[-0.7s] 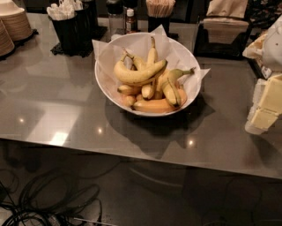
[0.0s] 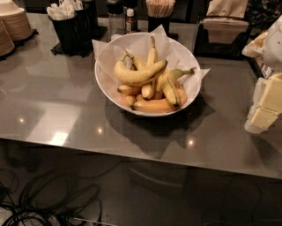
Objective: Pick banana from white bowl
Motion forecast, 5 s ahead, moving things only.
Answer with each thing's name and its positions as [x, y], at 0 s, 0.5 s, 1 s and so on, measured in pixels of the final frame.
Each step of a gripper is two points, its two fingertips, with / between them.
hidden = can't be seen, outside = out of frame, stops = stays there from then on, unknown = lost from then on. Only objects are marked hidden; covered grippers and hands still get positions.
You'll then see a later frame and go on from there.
robot gripper: [252, 129]/[244, 53] [219, 111]/[211, 37] [185, 94]/[178, 22] [154, 84]/[147, 13] [153, 83]/[149, 11] [142, 86]/[144, 22] [131, 89]/[138, 33] [125, 93]/[136, 42] [126, 99]/[139, 50] [126, 100]/[139, 56] [126, 91]/[134, 63]

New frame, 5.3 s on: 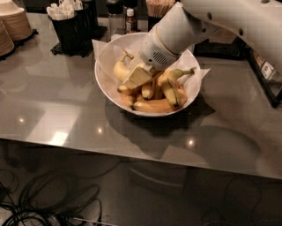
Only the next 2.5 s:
curved yellow banana: [138, 74] [137, 72] [137, 68] [142, 71] [146, 74] [149, 75]
robot gripper: [127, 85]/[131, 68] [127, 83]/[131, 67] [129, 79]/[133, 63] [141, 83]/[143, 66] [152, 88]/[152, 68] [159, 90]/[159, 70]

